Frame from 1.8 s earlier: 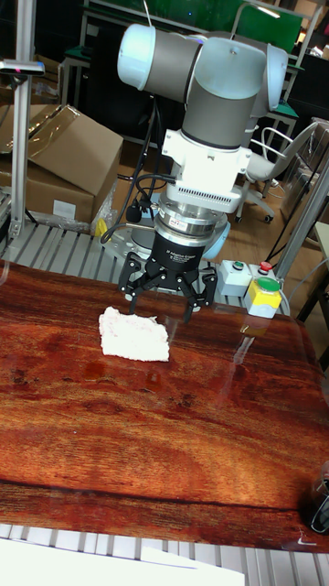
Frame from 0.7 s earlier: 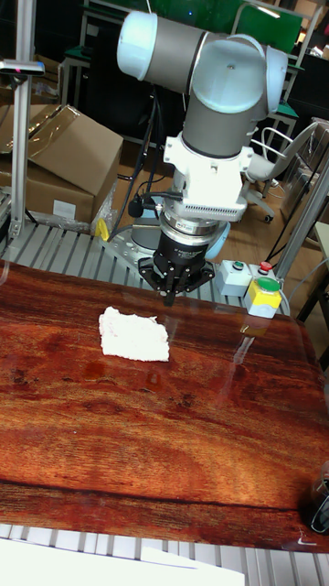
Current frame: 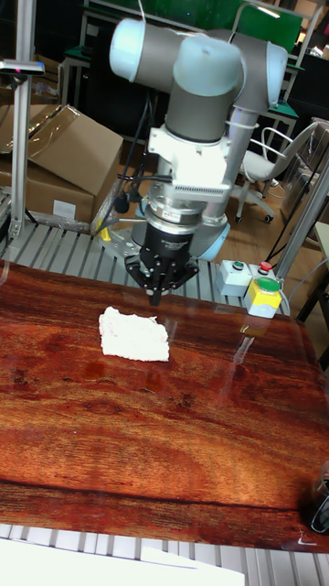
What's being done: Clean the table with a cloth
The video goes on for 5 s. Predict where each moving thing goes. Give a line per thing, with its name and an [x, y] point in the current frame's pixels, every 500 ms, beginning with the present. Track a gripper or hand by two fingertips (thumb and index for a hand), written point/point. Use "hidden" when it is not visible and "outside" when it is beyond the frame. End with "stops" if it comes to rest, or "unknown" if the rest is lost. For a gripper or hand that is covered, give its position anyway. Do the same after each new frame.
light blue towel: hidden hidden hidden hidden [306, 336] [284, 343] stops
black two-finger gripper: [153, 305]/[156, 305] [159, 292]/[162, 293] [163, 283]/[167, 284] [165, 279]/[169, 280] [165, 284]/[169, 285] [166, 299]/[170, 300] [159, 301]/[163, 301] [150, 306]/[158, 305] [138, 315]/[154, 312] [125, 325]/[150, 319] [118, 333]/[147, 327]
hand on the right: outside outside outside outside [315, 375]/[304, 374] [283, 333]/[271, 336] outside outside outside outside outside

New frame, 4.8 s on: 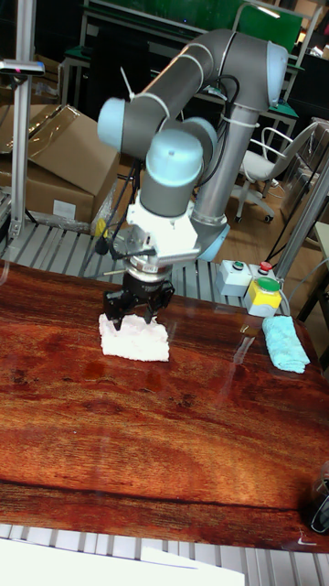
white cloth: [134, 336] [134, 337] [134, 337] [132, 338] [129, 341] [126, 344] [120, 351] [113, 358] [108, 364] stops
grey towel: hidden hidden hidden hidden hidden [323, 387] [315, 396] [308, 406] [302, 413] stops
black two-finger gripper: [117, 330]/[148, 323] [120, 338]/[146, 332] [122, 346]/[144, 340] [122, 351]/[138, 347] [118, 354]/[129, 350] [114, 356]/[119, 354] [109, 361]/[119, 356] [104, 366]/[119, 357] [100, 370]/[119, 359] [98, 369]/[128, 353] [97, 369]/[134, 349]

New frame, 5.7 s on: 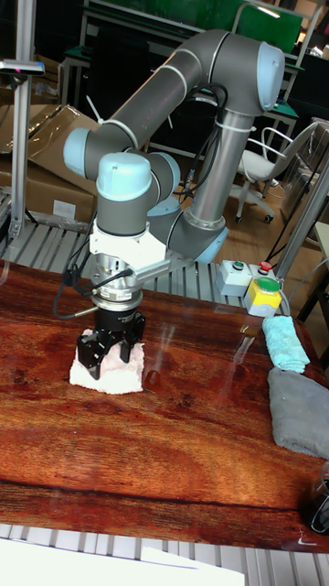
white cloth: [107, 365] [107, 363] [107, 361] [112, 361] [122, 363] [138, 367] [155, 370] [169, 373] [159, 368] [149, 363] [140, 365]
black two-finger gripper: [96, 379]/[125, 362] [98, 375]/[119, 362] [101, 369]/[111, 362] [109, 365]/[114, 362] [123, 364]/[128, 361] [144, 366]/[148, 363] [164, 367]/[169, 364] [181, 368]/[186, 365] [165, 360]/[170, 357] [149, 352]/[154, 350] [138, 357]/[143, 354]

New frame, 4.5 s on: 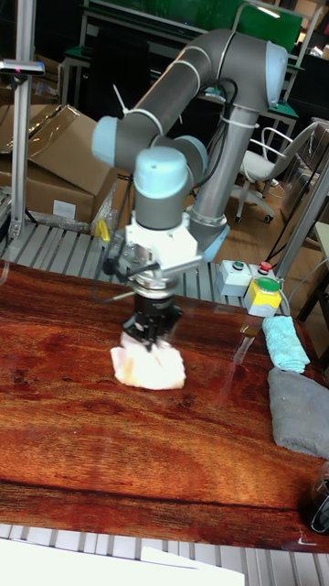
white cloth: [149, 363] [140, 365] [132, 367] [126, 369] [137, 377] [145, 383] [143, 385] [133, 384] [124, 383] [95, 367] [101, 360]
black two-finger gripper: [149, 352]/[154, 350] [138, 357]/[143, 354] [127, 362]/[132, 358] [119, 366]/[124, 362] [133, 377]/[157, 362] [141, 387]/[175, 368] [141, 393]/[168, 376] [132, 391]/[147, 382] [125, 390]/[130, 386] [98, 373]/[102, 369] [104, 366]/[108, 362]

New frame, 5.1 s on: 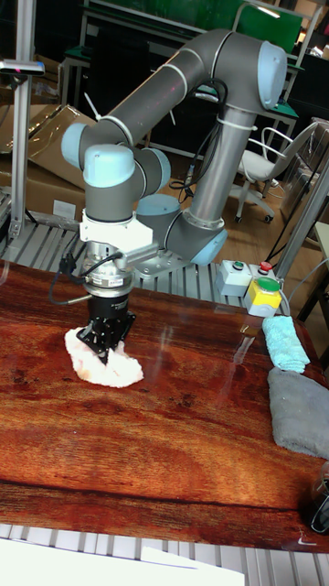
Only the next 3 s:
white cloth: [102, 359] [123, 356] [143, 353] [163, 350] [174, 348] [172, 352] [171, 355]
pink striped towel: hidden hidden [231, 319] [231, 322] [239, 333] [279, 376] [310, 411]
black two-finger gripper: [105, 365]/[109, 361] [126, 361]/[130, 358] [146, 358]/[151, 355] [166, 354]/[171, 351] [174, 349]/[179, 347] [158, 338]/[162, 337] [144, 330]/[149, 329]
hand on the left: outside outside [237, 312]/[237, 300] [242, 323]/[231, 305] [254, 337]/[231, 316] [283, 355]/[259, 340] [306, 370]/[282, 359]

